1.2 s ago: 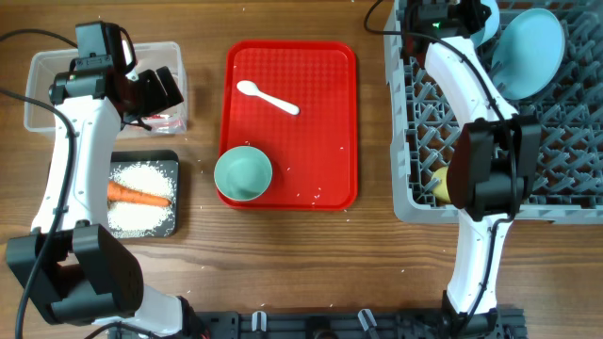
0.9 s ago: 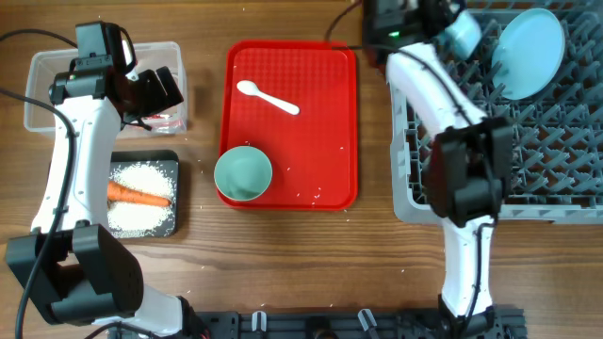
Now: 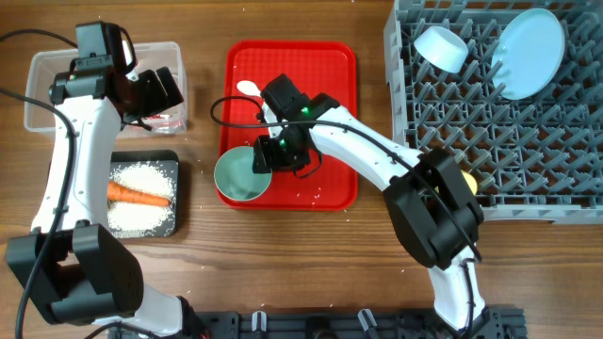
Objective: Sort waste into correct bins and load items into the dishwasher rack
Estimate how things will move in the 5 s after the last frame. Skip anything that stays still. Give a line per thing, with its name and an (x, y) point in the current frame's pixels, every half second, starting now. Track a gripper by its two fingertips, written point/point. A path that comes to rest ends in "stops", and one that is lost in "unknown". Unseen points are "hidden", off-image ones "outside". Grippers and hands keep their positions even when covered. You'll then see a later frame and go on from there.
mint green bowl: (243, 173) (259, 150) (441, 56) (497, 86) (470, 91) (440, 122) stops
white plastic spoon: (268, 97) (268, 97) (268, 97) (268, 97) (268, 97) (268, 97) (268, 98) (268, 100) hidden (379, 101) (486, 89)
robot's left gripper: (131, 114)/(175, 95) (131, 114)/(175, 95) (131, 114)/(175, 95) (131, 114)/(175, 95) (131, 114)/(175, 95) (131, 114)/(175, 95) (135, 119)/(178, 99) (136, 127)/(180, 106) stops
robot's right gripper: (254, 168)/(272, 167) (287, 147)/(287, 147) (529, 51)/(530, 51) (506, 79)/(506, 79) (470, 86)/(477, 82) (308, 51)/(349, 26) (267, 103)/(284, 97) (267, 126)/(282, 121) (274, 126)/(279, 124) (347, 69)/(354, 68) (479, 110)/(501, 110)

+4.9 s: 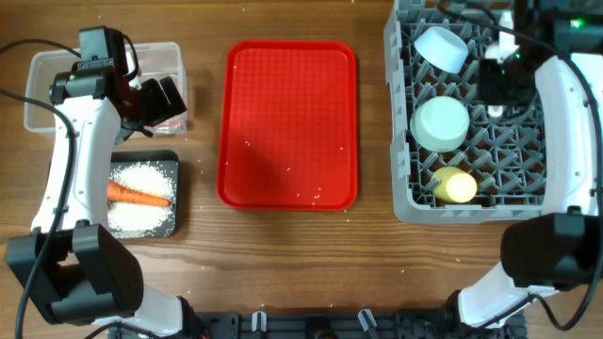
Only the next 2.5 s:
white plastic spoon: (496, 83) (465, 102) stops
robot's left gripper: (137, 127)/(180, 106) (137, 126)/(180, 106) (137, 126)/(181, 106) (138, 126)/(181, 106) (135, 121)/(179, 101) (137, 175)/(181, 162)
robot's right gripper: (490, 97)/(498, 97) (454, 77)/(503, 93) (485, 123)/(542, 133) (423, 175)/(472, 170) stops

